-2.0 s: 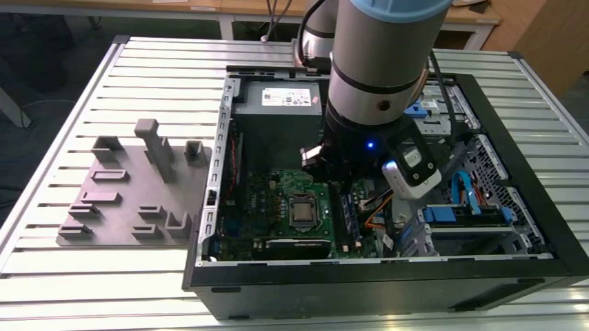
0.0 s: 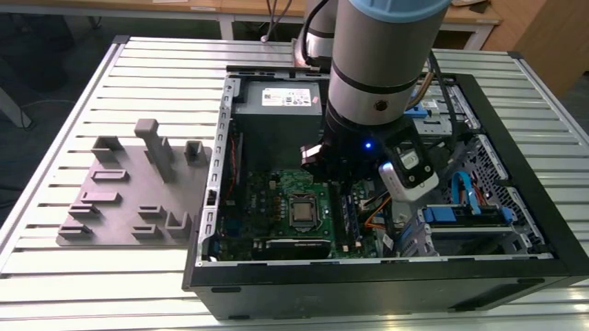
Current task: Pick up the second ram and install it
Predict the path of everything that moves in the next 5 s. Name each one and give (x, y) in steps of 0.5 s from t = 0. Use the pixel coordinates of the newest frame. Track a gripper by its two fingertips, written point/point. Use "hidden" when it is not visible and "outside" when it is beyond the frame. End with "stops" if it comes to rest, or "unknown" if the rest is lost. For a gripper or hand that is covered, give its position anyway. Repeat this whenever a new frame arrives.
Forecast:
gripper: (345, 189)/(343, 189) (345, 190)/(343, 190) (345, 191)/(343, 192) (342, 192)/(340, 192) (339, 192)/(337, 192) (341, 194)/(339, 194) (344, 197)/(342, 197) (345, 200)/(344, 200) stops

